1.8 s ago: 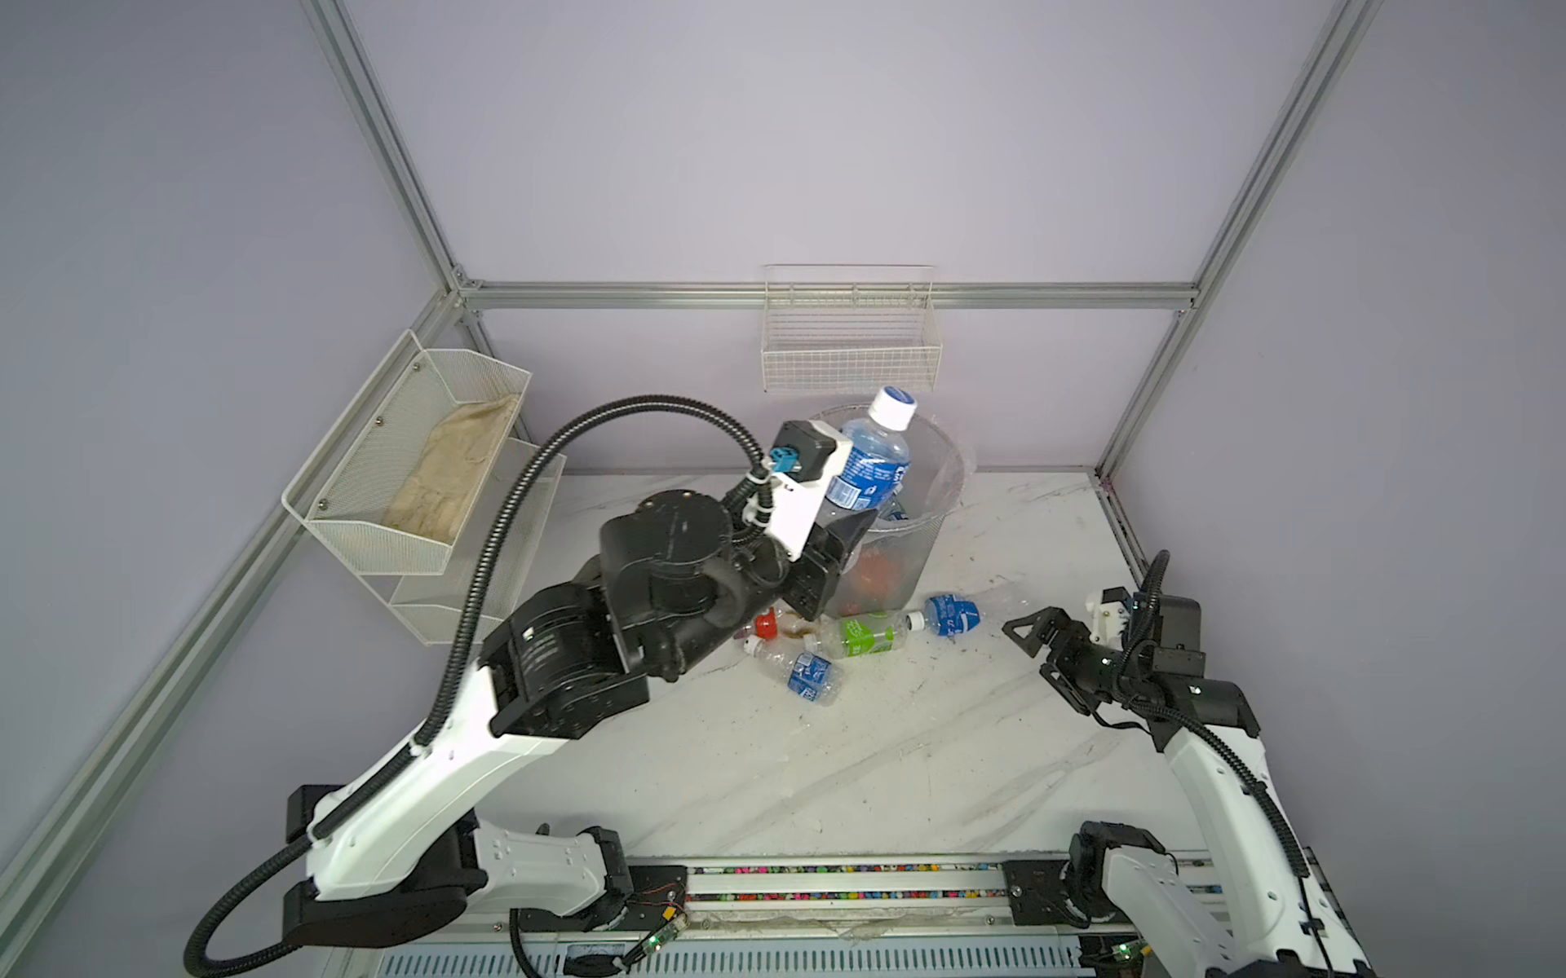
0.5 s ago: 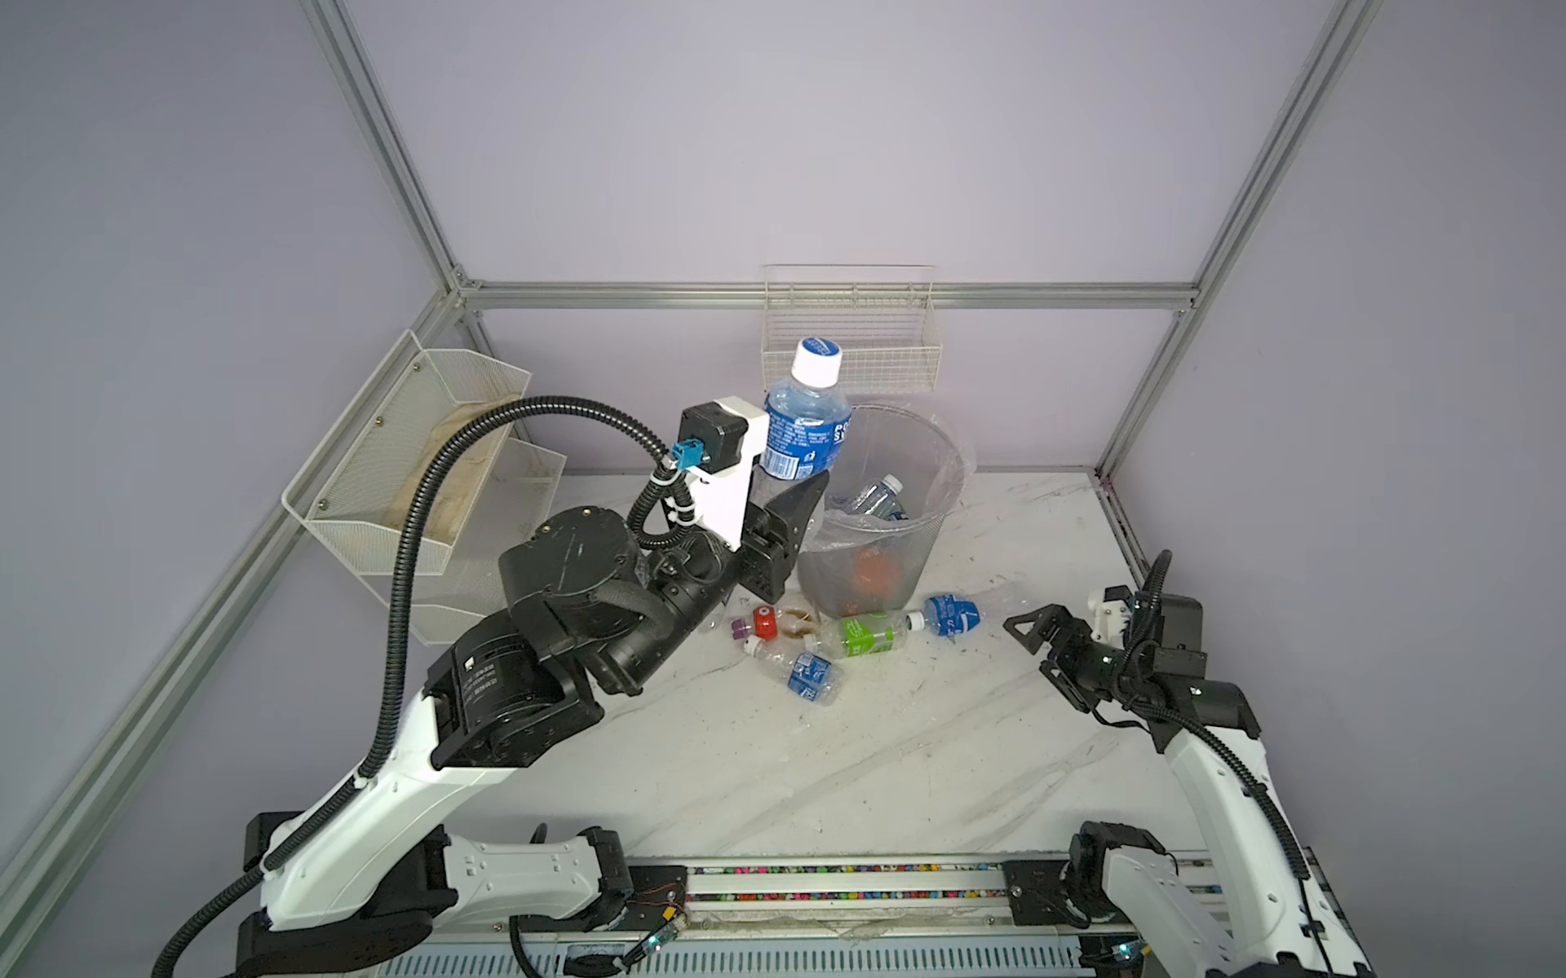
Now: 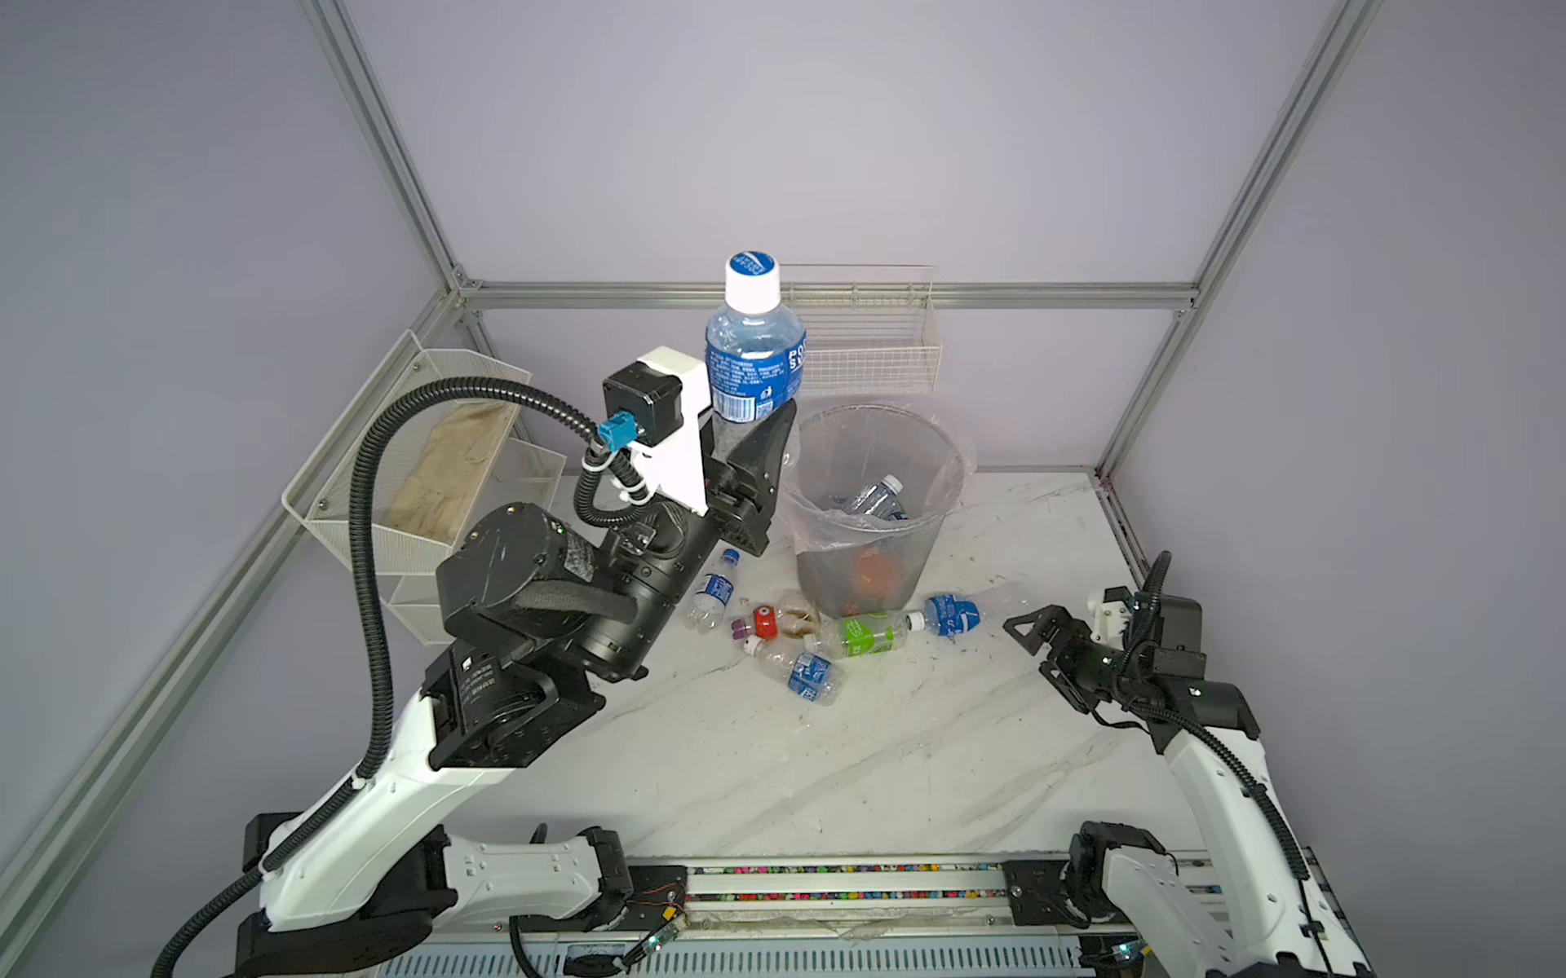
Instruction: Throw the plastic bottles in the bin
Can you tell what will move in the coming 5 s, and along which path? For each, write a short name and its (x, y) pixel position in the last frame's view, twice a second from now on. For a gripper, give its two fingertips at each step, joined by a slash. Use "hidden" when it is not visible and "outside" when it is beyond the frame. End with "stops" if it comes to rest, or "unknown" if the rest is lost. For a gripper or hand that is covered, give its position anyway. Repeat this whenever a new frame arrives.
blue-label bottle with blue-topped white cap: (754, 372) (843, 392) (842, 478) (845, 507) stops
robot's left gripper: (740, 382)/(789, 402) (805, 352)/(867, 373) (798, 390)/(878, 418) (800, 399)/(878, 427) (792, 419)/(870, 446) (748, 512)/(822, 534) (702, 604)/(771, 617) (694, 687)/(755, 689) (706, 732)/(764, 732) (712, 738)/(771, 740) (713, 742)/(772, 744)
robot's right gripper: (1008, 624)/(1040, 665) (1007, 625)/(1039, 667) (1007, 624)/(1039, 665) (1007, 625)/(1039, 666) (1007, 625)/(1039, 666) (1008, 625)/(1042, 671) (1013, 592)/(1042, 639) (978, 583)/(1010, 626) (962, 593)/(991, 637) (953, 587)/(975, 625) (955, 578)/(971, 604)

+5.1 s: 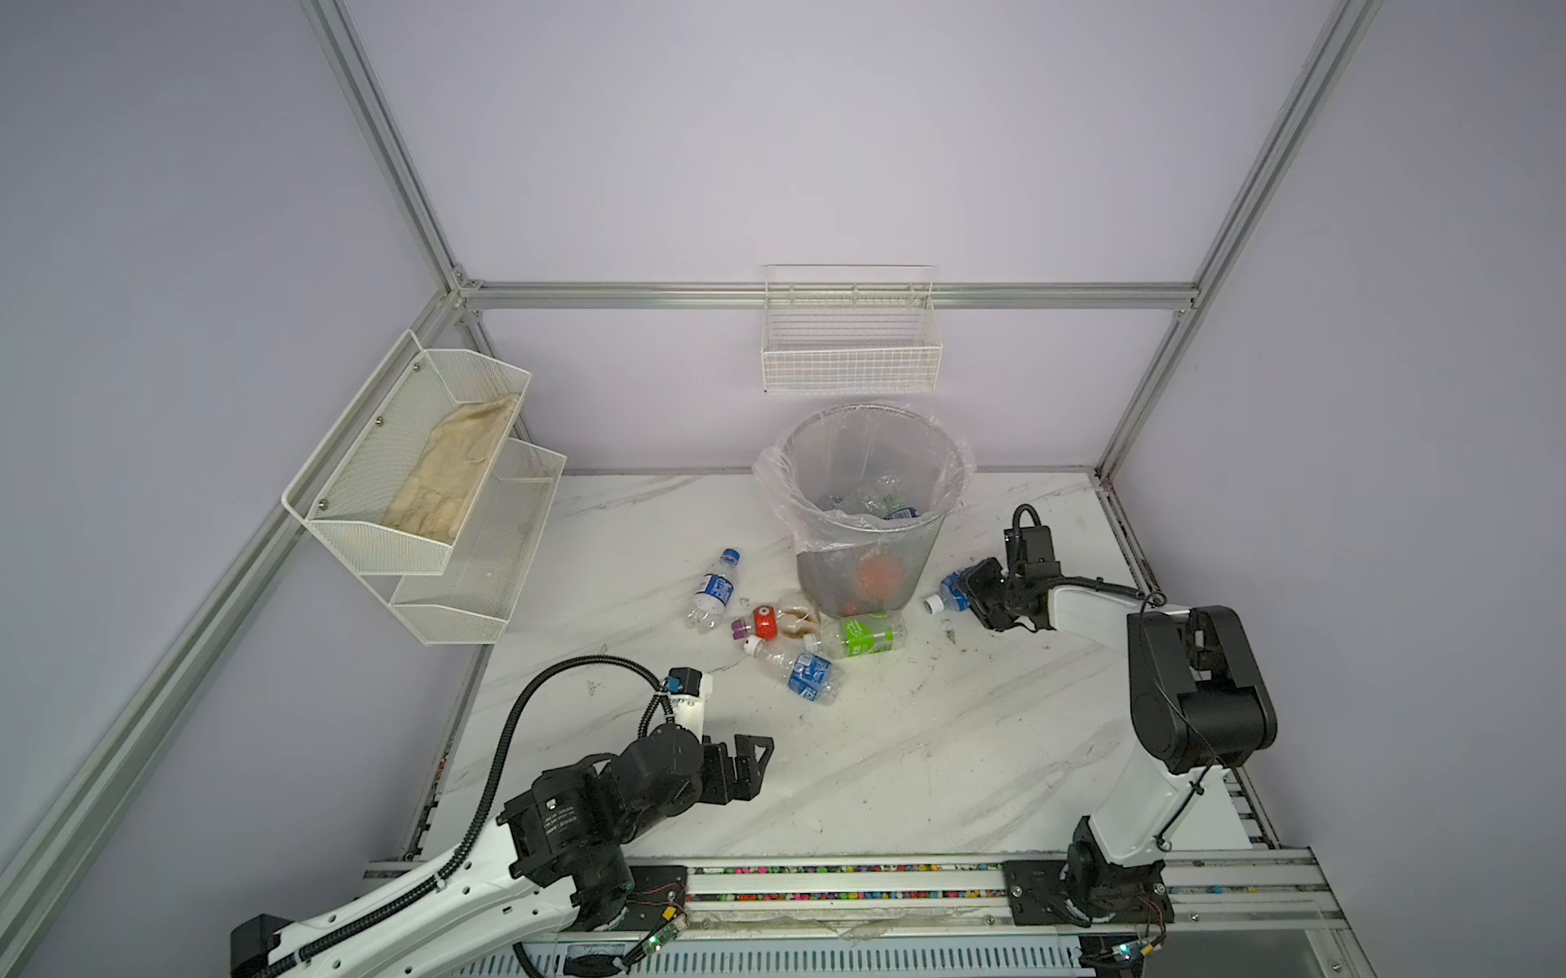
crumpled blue-label bottle with white cap: (971, 584) (988, 591) (1010, 567) (1075, 444) (1151, 359) (1158, 364) (1097, 372) (959, 386) (844, 494) stops
robot's right gripper: (958, 582)/(972, 604) (978, 601)/(986, 612) (999, 590)/(1007, 598) (1029, 461)/(1041, 466) (1116, 401)/(1127, 404) (1100, 409)/(1111, 412) (1093, 408)/(1104, 411) (930, 417)/(972, 422) (900, 427)/(971, 434) (900, 463)/(969, 466) (923, 483)/(993, 487)

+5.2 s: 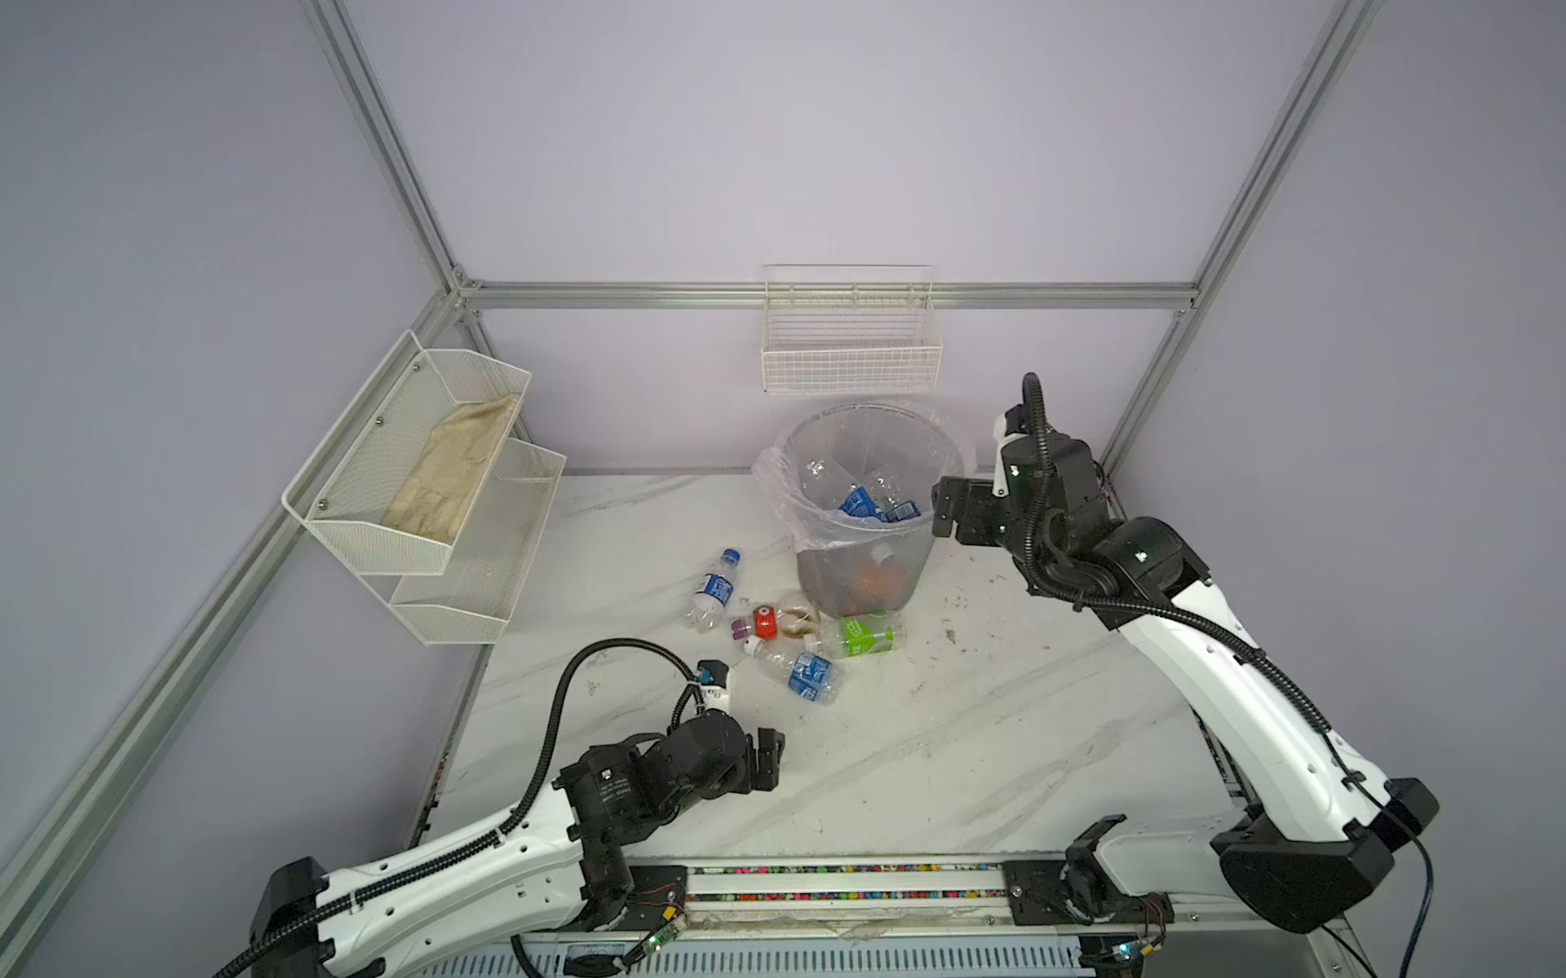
clear blue-label bottle with white cap: (798, 667) (798, 667) (798, 667) (798, 667) (798, 667) (794, 668) (785, 672) (778, 677) (741, 633) (711, 567) (684, 514)
robot's left gripper: (718, 735)/(782, 740) (721, 728)/(784, 722) (729, 703)/(787, 681) (757, 676)/(812, 650) (761, 684)/(814, 655) (773, 678)/(815, 652) (773, 674)/(803, 655) (768, 676)/(793, 659) (734, 633)/(760, 618) (691, 526)/(721, 517) (664, 521)/(698, 524)
robot's right gripper: (933, 491)/(1005, 496) (969, 513)/(1038, 530) (990, 550)/(1057, 567) (997, 569)/(1061, 588) stops

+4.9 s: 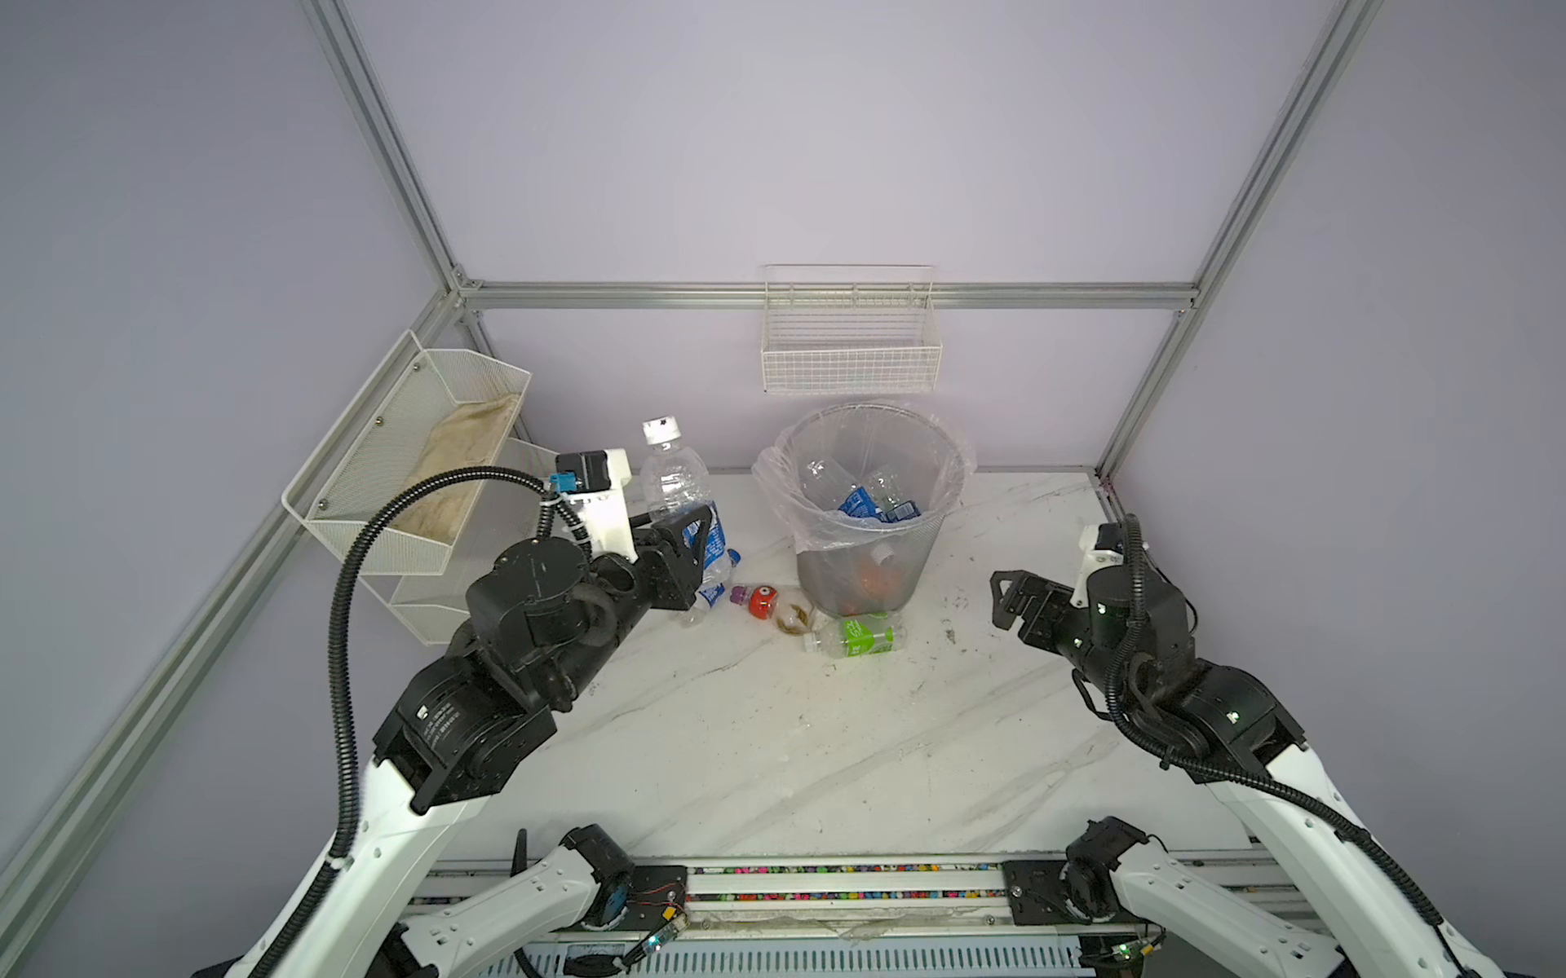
clear blue-label bottle with white cap: (688, 513) (669, 516) (650, 519) (662, 487) (766, 444) (878, 469) (893, 487) stops
robot's left gripper: (672, 512)/(705, 512) (584, 557)/(619, 566) (620, 550)/(654, 559) (648, 486)/(684, 495) (736, 420)/(771, 429) (825, 447)/(892, 474) (783, 417)/(859, 446) (781, 438)/(856, 467) (739, 505)/(812, 531) (695, 584)/(766, 601) (659, 635)/(729, 645)
robot's right gripper: (995, 576)/(1057, 598) (986, 576)/(1049, 597) (991, 575)/(1052, 598) (992, 573)/(1053, 596) (991, 573)/(1053, 595) (998, 572)/(1059, 595) (993, 573)/(1054, 595) (984, 575)/(1045, 597) (952, 595)/(1009, 618) (918, 632)/(959, 670) (909, 627)/(936, 678)

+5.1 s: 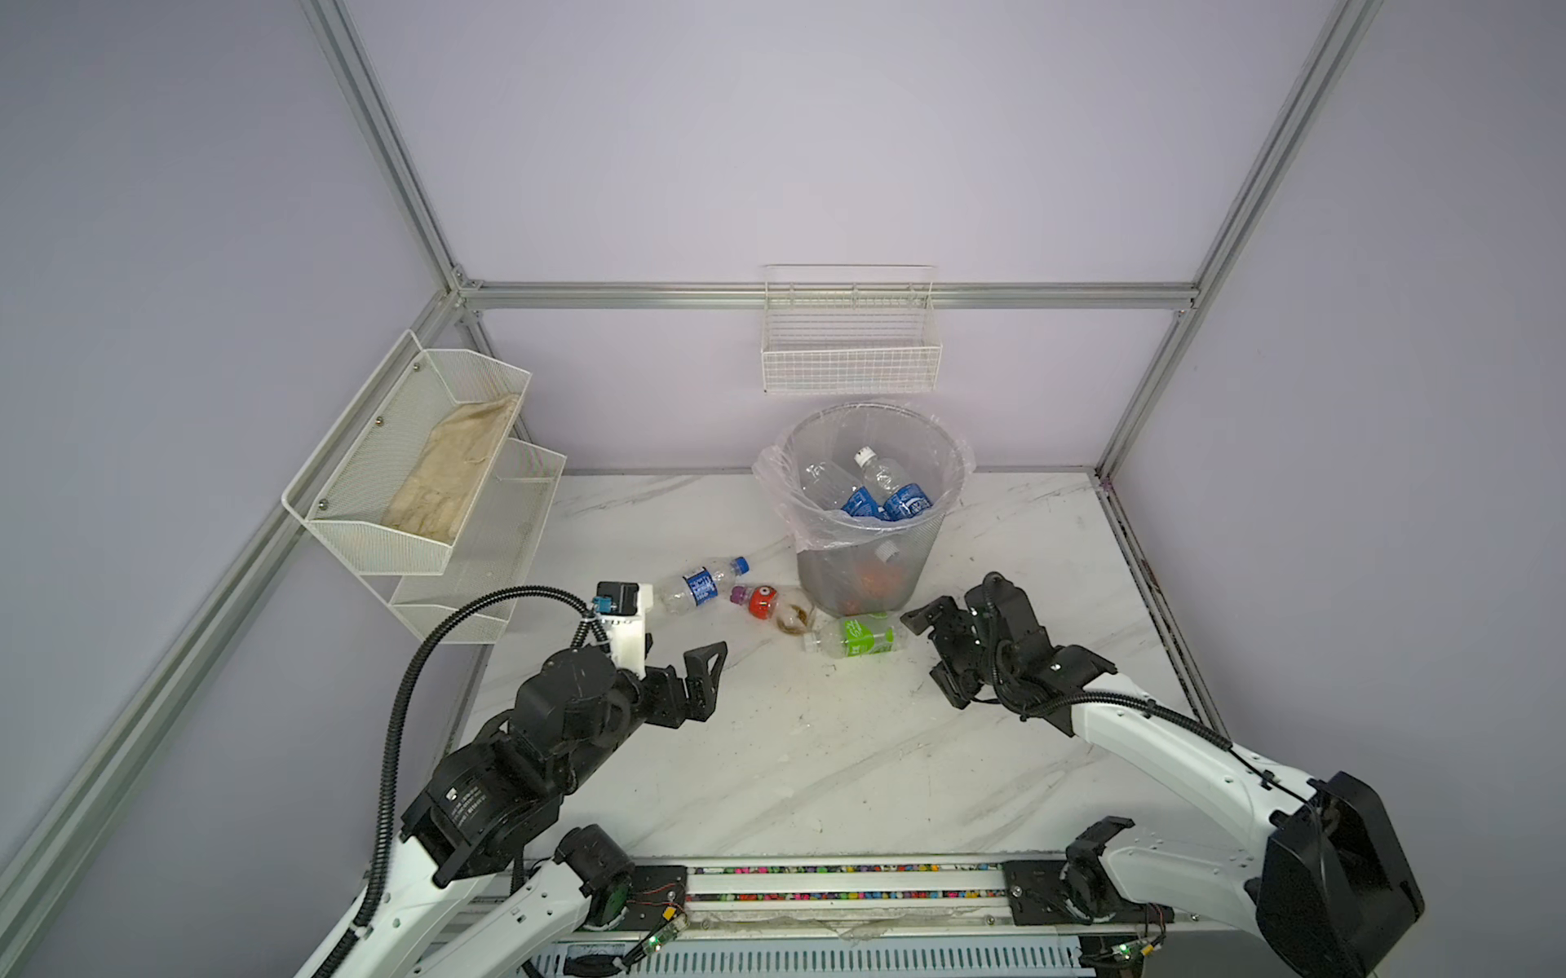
green-label bottle: (859, 636) (859, 636) (859, 636) (857, 643) (871, 659) (901, 680) (975, 544) (1036, 411) (1028, 423) (1040, 423) (1056, 413)
robot's left gripper: (655, 638)/(725, 647) (644, 644)/(715, 652) (634, 649)/(706, 655) (625, 656)/(697, 662) (619, 658)/(692, 663) (617, 658)/(690, 663) (617, 658)/(691, 663) (622, 659)/(695, 661) stops
robot's right gripper: (903, 618)/(930, 671) (872, 592)/(897, 646) (867, 609)/(893, 662) (860, 612)/(885, 665) (869, 632)/(887, 667) (911, 659)/(923, 685) (974, 539)/(986, 564) (1035, 395)/(1055, 405) (1017, 410)/(1043, 414) (1029, 409)/(1054, 412) (1040, 403)/(1066, 407)

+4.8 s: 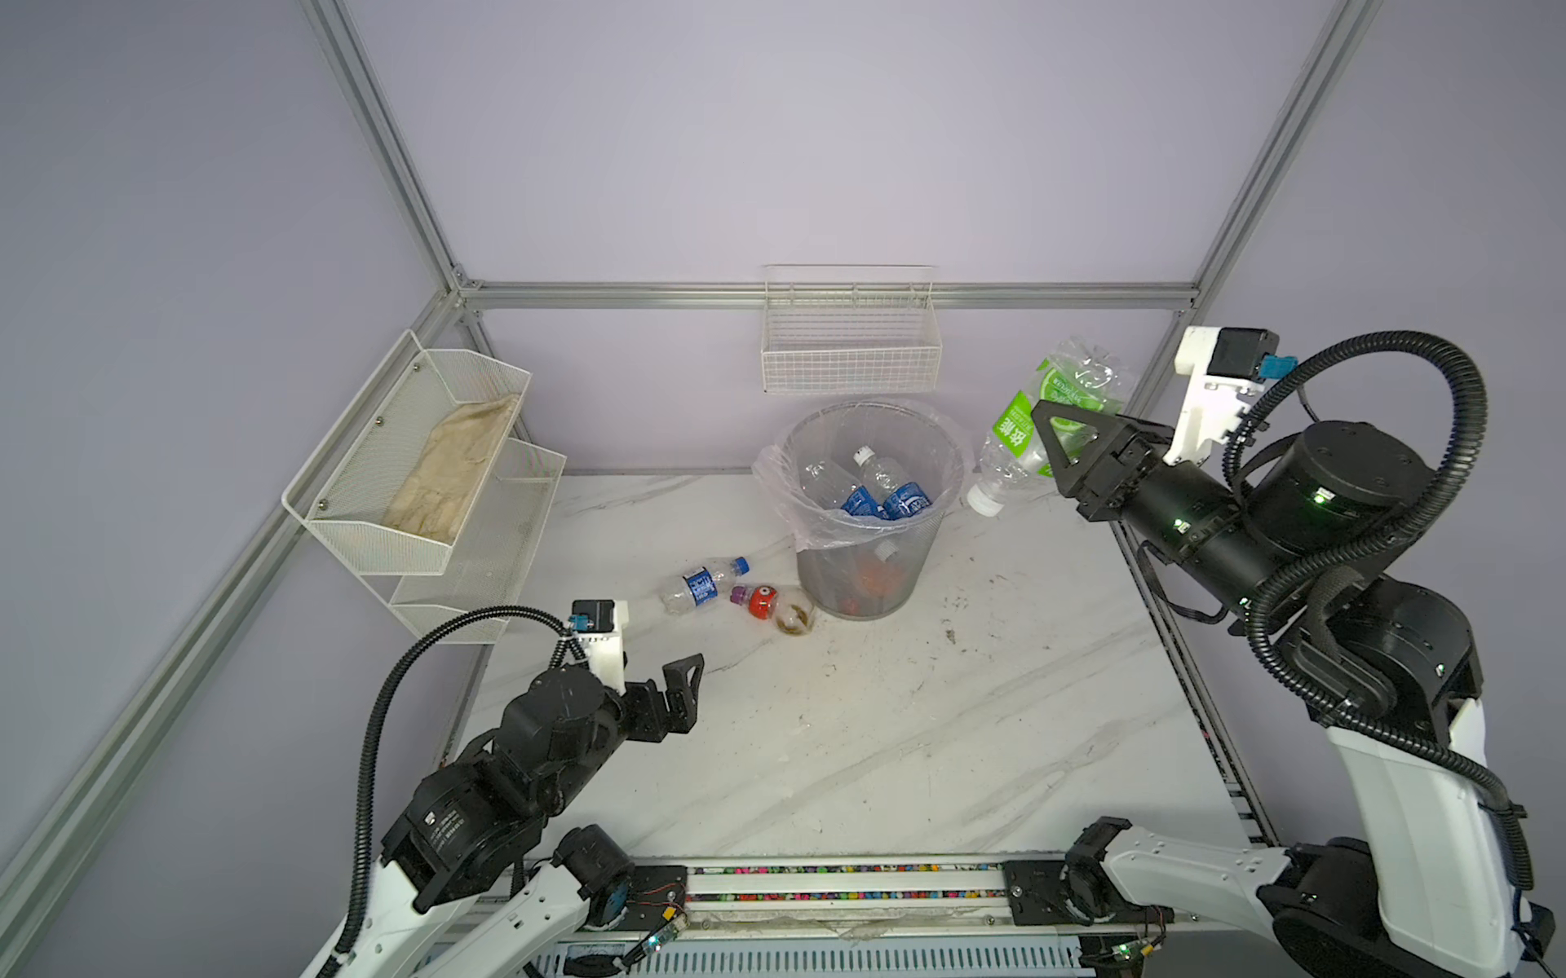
green-label bottle: (1045, 423) (1072, 399) (1064, 394) (967, 392) (874, 437) (837, 460) stops
robot's left gripper: (630, 656)/(703, 659) (630, 656)/(703, 659) (630, 656)/(703, 659) (631, 656)/(704, 659) (623, 660)/(695, 663) (627, 659)/(699, 663) (649, 655)/(721, 661) (668, 606)/(736, 612) (656, 570)/(717, 566) (672, 566)/(727, 561) (676, 576)/(730, 573)
robot's right gripper: (1034, 408)/(1060, 411) (1054, 385)/(1080, 389) (1049, 381)/(1076, 385) (973, 377)/(1004, 380) (885, 445)/(954, 449) (910, 437)/(980, 444) (928, 461)/(997, 468) (949, 516)/(1014, 519) (943, 555)/(1005, 556) (951, 573)/(1009, 575) (960, 584)/(1017, 588)

